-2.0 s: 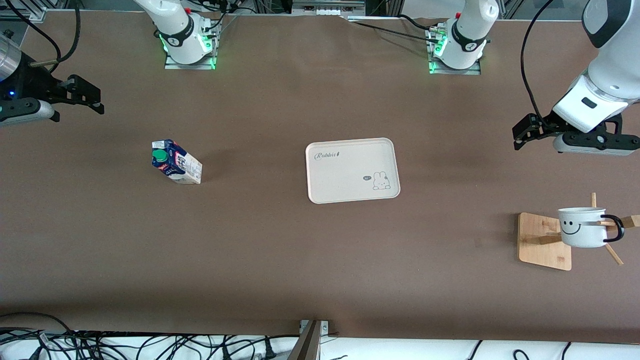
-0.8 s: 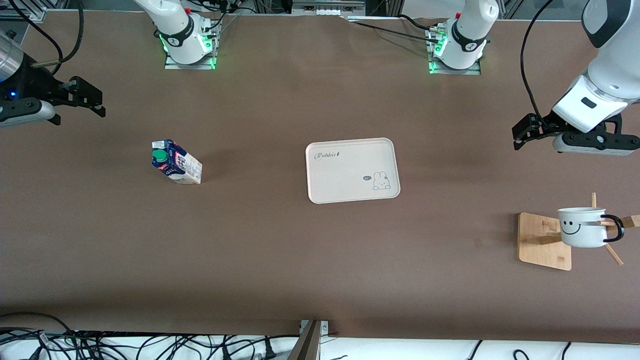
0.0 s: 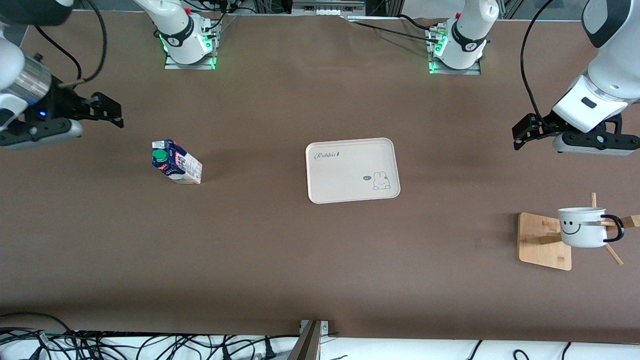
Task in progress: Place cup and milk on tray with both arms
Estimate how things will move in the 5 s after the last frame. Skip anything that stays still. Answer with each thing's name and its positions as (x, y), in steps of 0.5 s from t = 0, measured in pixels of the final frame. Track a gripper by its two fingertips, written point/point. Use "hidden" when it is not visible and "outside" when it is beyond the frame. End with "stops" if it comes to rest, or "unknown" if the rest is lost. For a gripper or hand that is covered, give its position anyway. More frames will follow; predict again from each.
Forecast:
blue and white milk carton: (177, 162) (177, 162) (177, 162) (177, 162) (177, 162) (177, 162) (179, 161) (198, 163) (275, 162) (319, 163) (325, 164)
robot's left gripper: (516, 147)/(556, 150) (514, 147)/(554, 150) (512, 146)/(551, 150) (513, 149)/(552, 152) (526, 160)/(566, 161) (529, 169)/(569, 170) (530, 180)/(568, 181) (551, 216)/(588, 211) (550, 219)/(579, 206) (554, 214)/(581, 200) (562, 230)/(579, 211)
robot's right gripper: (80, 133)/(120, 125) (124, 156)/(157, 147) (134, 164)/(163, 158) (135, 158)/(164, 156) (138, 157)/(167, 155) (147, 151)/(173, 150) (158, 150)/(173, 149) (173, 148)/(188, 147) (255, 145)/(270, 144) (317, 145)/(331, 144) (314, 148)/(329, 148)

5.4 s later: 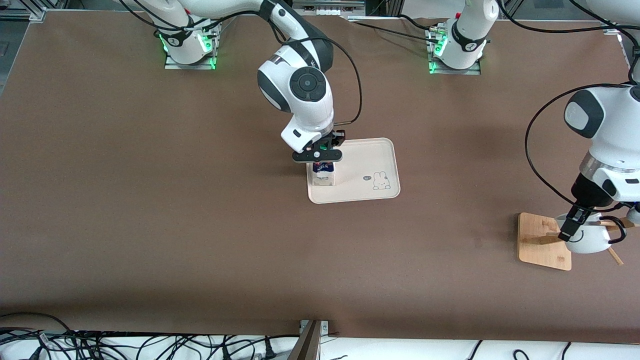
white smiley mug: (587, 233) (586, 234) (567, 224) (541, 220) (519, 210) (501, 196) (495, 172) (487, 166) hidden hidden hidden
robot's left gripper: (563, 240)/(571, 228) (566, 235)/(567, 233) (546, 223)/(548, 221) (517, 215)/(520, 213) (489, 201)/(493, 200) (481, 179)/(485, 178) (476, 156)/(480, 155) (464, 147)/(468, 147) (424, 145)/(428, 145) (385, 144)/(387, 144) (365, 144)/(367, 144)
robot's right gripper: (313, 149)/(329, 148) (305, 150)/(334, 149) (289, 157)/(321, 158) (222, 159)/(257, 162) (152, 149)/(188, 148) (108, 123)/(145, 121) (87, 112)/(124, 109) (78, 120)/(117, 116) (66, 120)/(106, 117) stops

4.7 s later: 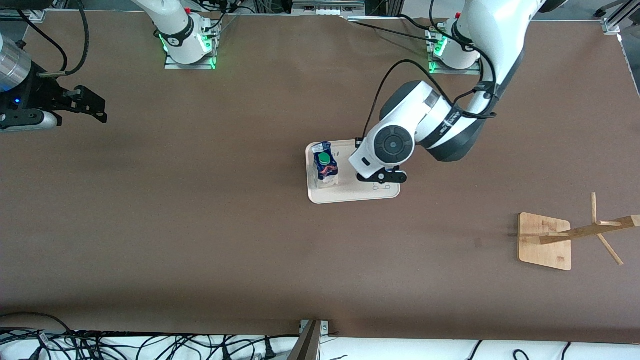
robot's left gripper: (375, 142)/(378, 142) (364, 152)/(367, 152) (363, 154)/(365, 154) (363, 161)/(370, 160) (355, 166)/(380, 163) (384, 181)/(415, 174) (418, 182)/(454, 177) (470, 189)/(509, 190) (512, 171)/(552, 170) (525, 150)/(566, 152) (524, 140)/(564, 142)

